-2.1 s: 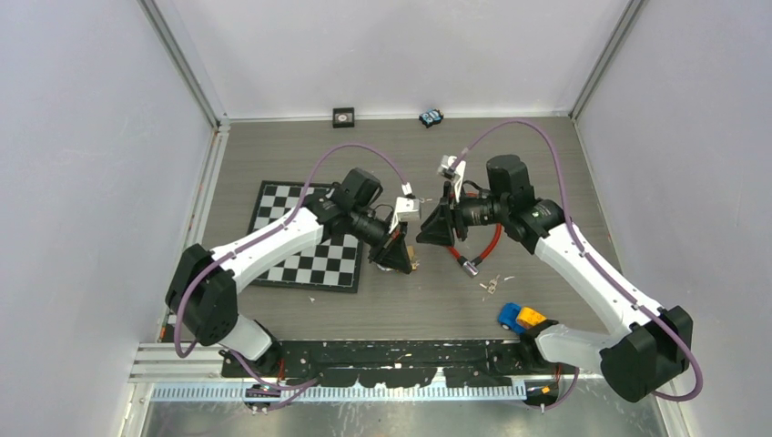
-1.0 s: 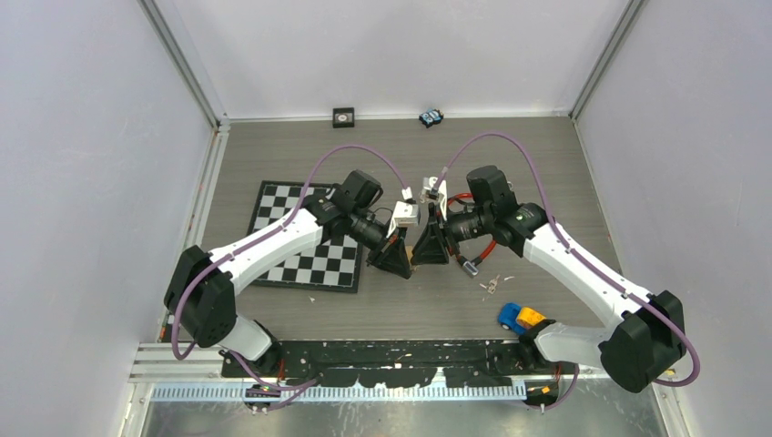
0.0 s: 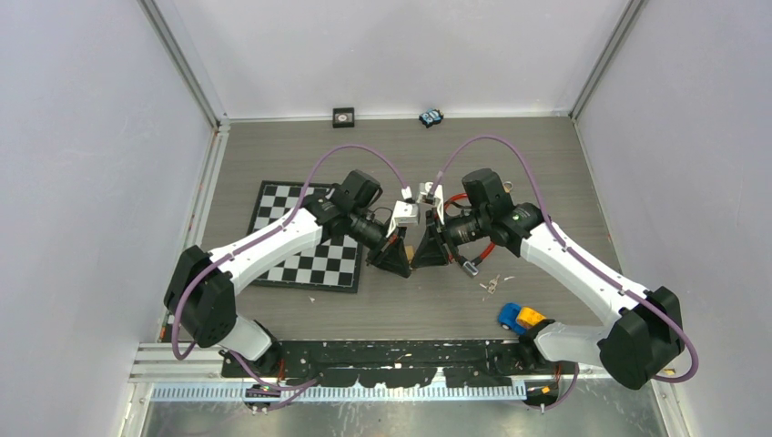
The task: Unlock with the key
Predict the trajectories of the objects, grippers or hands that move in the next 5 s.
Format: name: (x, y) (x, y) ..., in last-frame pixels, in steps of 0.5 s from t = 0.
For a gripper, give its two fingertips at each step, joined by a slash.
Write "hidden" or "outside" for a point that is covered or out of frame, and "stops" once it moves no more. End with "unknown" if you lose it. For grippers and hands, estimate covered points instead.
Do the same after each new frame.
small silver key: (416, 264) (416, 264) (416, 264) (416, 264) (416, 264) (416, 264) (416, 264) (418, 263) (424, 258) (445, 233) (448, 231)
robot's left gripper: (411, 274)/(411, 275) (410, 274)/(410, 275) (410, 276)/(410, 277) (410, 277)/(409, 278) (409, 277)/(409, 278) (409, 277)/(408, 277) (408, 276)/(408, 277) (407, 273)/(407, 275) (404, 254)/(403, 273) (391, 233)/(396, 257) (402, 243)/(405, 269)
robot's right gripper: (411, 264)/(411, 262) (412, 267)/(414, 254) (414, 260)/(416, 246) (408, 264)/(409, 255) (408, 264)/(408, 258) (409, 266)/(410, 260) (409, 264)/(409, 264) (409, 263)/(409, 263) (424, 252)/(424, 252) (449, 226)/(449, 226) (451, 225)/(451, 225)

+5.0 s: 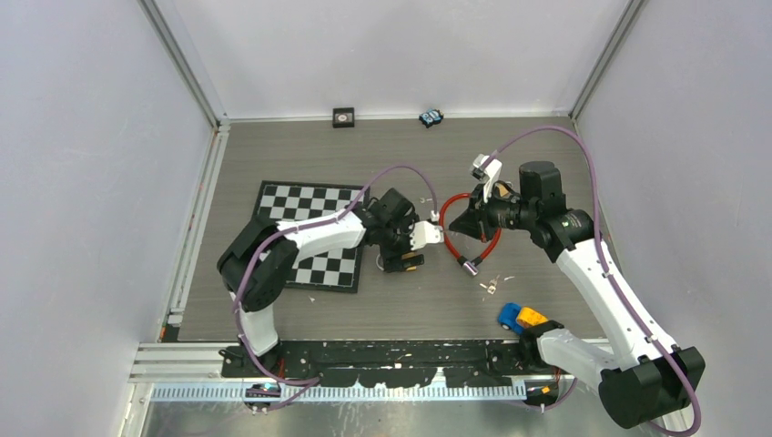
large brass padlock: (399, 258) (398, 257) (397, 256) (395, 253) (393, 246) (391, 239) stops
small silver key: (448, 231) (448, 231) (448, 231) (445, 231) (434, 225) (424, 220) (415, 217) (414, 220) stops
robot's left gripper: (402, 243)/(405, 269) (404, 245)/(407, 272) (400, 255)/(401, 276) (402, 245)/(400, 270) (398, 233)/(394, 259) (390, 226)/(392, 251) (391, 218)/(395, 244) stops
robot's right gripper: (451, 225)/(451, 225) (452, 226)/(452, 226) (454, 225)/(454, 225) (450, 224)/(450, 224) (430, 216)/(430, 216) (423, 207)/(423, 207) (419, 210)/(419, 210) (416, 214)/(416, 214) (416, 220)/(416, 220) stops

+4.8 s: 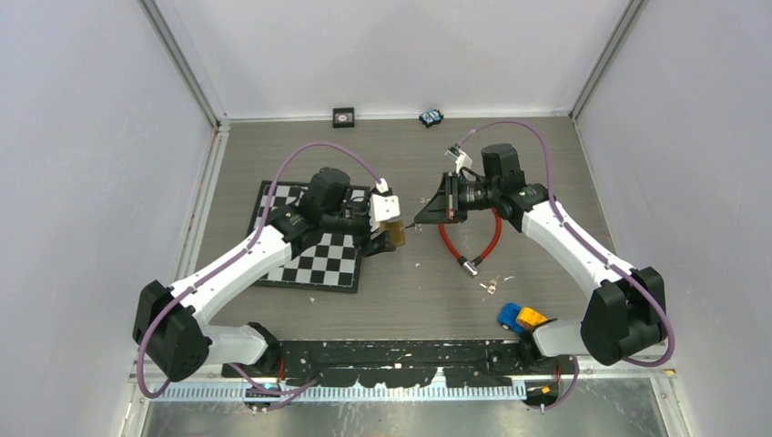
large brass padlock: (390, 234) (391, 235) (391, 235) (391, 235) (391, 235) (390, 235) (389, 234) (387, 233) (388, 234) (392, 240) (396, 250)
small silver key: (414, 226) (413, 226) (413, 226) (412, 226) (411, 227) (409, 226) (407, 225) (404, 225) (403, 228) (408, 235) (412, 246)
robot's left gripper: (393, 220)/(396, 246) (393, 222)/(396, 247) (393, 222)/(396, 247) (393, 222)/(396, 247) (393, 223)/(396, 248) (393, 224)/(396, 248) (391, 223)/(396, 247) (385, 219)/(393, 242) (390, 223)/(397, 246) (392, 223)/(397, 247) (402, 243)/(400, 267)
robot's right gripper: (416, 220)/(416, 220) (416, 220)/(416, 220) (416, 220)/(416, 220) (416, 221)/(416, 221) (414, 223)/(414, 223) (414, 224)/(414, 224) (411, 223)/(411, 223) (407, 220)/(407, 220) (401, 224)/(401, 224) (401, 217)/(406, 218) (431, 231)/(437, 219)

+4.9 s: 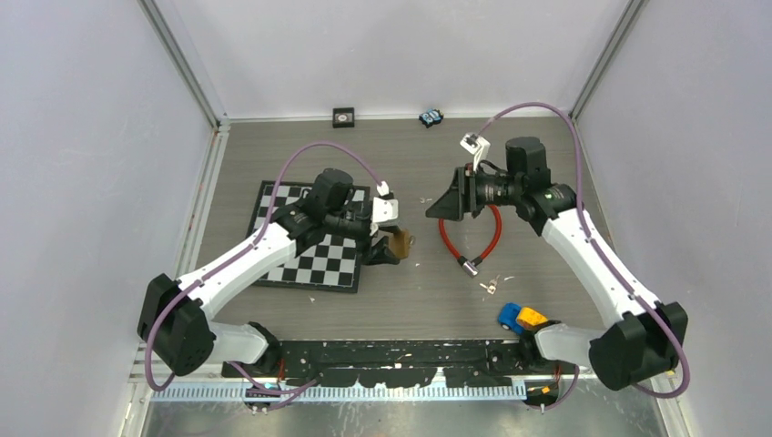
large brass padlock: (394, 244) (399, 265) (397, 269) (395, 266) (394, 254) (394, 242) (395, 234) (398, 232) (400, 231) (407, 230) (415, 225)
small silver key: (411, 240) (415, 262) hidden hidden hidden (407, 231) (408, 227) hidden hidden hidden hidden
robot's left gripper: (400, 234)/(400, 259) (406, 258)/(398, 280) (405, 261)/(396, 282) (404, 263)/(396, 283) (397, 243)/(400, 263) (389, 230)/(396, 251) (394, 225)/(401, 248) (394, 223)/(402, 246) (391, 219)/(400, 242) (384, 197)/(396, 230) (403, 225)/(405, 240)
robot's right gripper: (427, 213)/(434, 208) (432, 269)/(431, 246) (415, 276)/(412, 258) (411, 265)/(411, 265) (410, 242)/(410, 241) (411, 219)/(423, 213) (400, 222)/(412, 220) (392, 231)/(402, 230) (393, 232)/(396, 232) (419, 226)/(422, 225) (421, 228)/(423, 227)

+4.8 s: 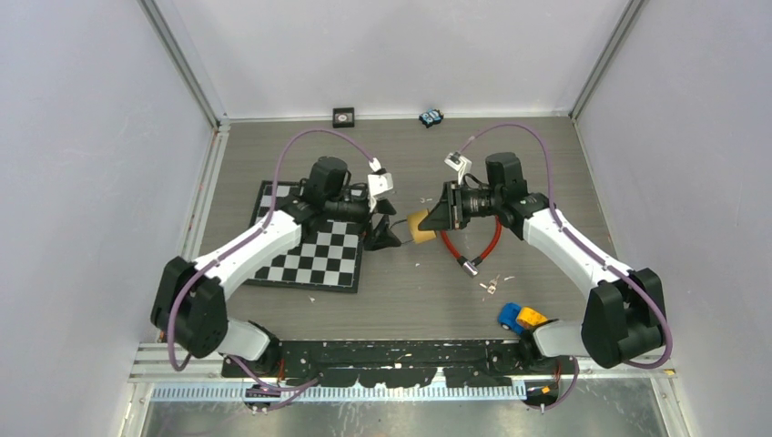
large brass padlock: (415, 228) (416, 219) (416, 211) (416, 214) (415, 212) (411, 206) (404, 194) (401, 185) (408, 185) (413, 186) (414, 188)
robot's left gripper: (396, 214)/(402, 242) (406, 232)/(406, 236) (410, 255)/(408, 267) (397, 217)/(397, 248) (405, 232)/(404, 260) (399, 228)/(398, 261) (382, 202)/(389, 240) (380, 206)/(387, 243) stops
robot's right gripper: (420, 226)/(422, 226) (425, 222)/(427, 222) (419, 207)/(422, 208) (421, 212)/(424, 213) (421, 207)/(424, 209) (415, 201)/(418, 203) (407, 189)/(410, 191) (405, 180)/(408, 182) (410, 176)/(417, 182) (412, 178)/(425, 183) (417, 180)/(435, 182)

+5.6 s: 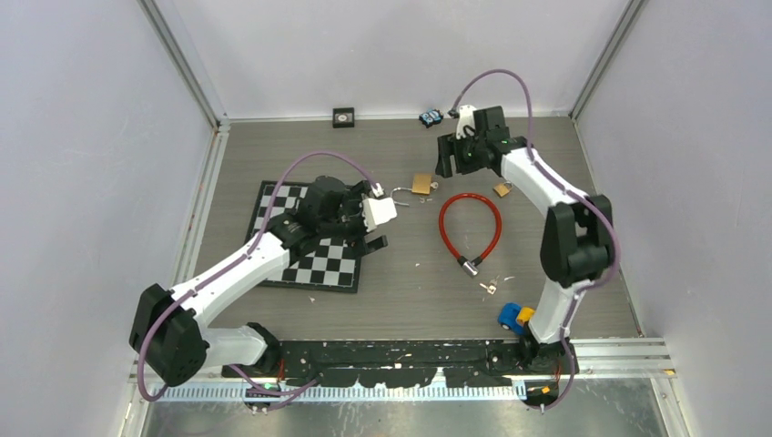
robot's left gripper: (371, 206)/(382, 242) (350, 202)/(368, 234) (332, 216)/(352, 247) (332, 223)/(349, 256) (333, 226)/(350, 258) (335, 226)/(352, 259) (347, 226)/(361, 259) stops
robot's right gripper: (437, 172)/(458, 166) (485, 197)/(517, 186) (483, 258)/(503, 242) (485, 290)/(496, 275) (487, 287)/(492, 280) (490, 278)/(491, 278) (489, 274)/(496, 263) (491, 286)/(499, 276) (494, 288)/(499, 281) (497, 286)/(498, 285) (484, 259)/(484, 259)

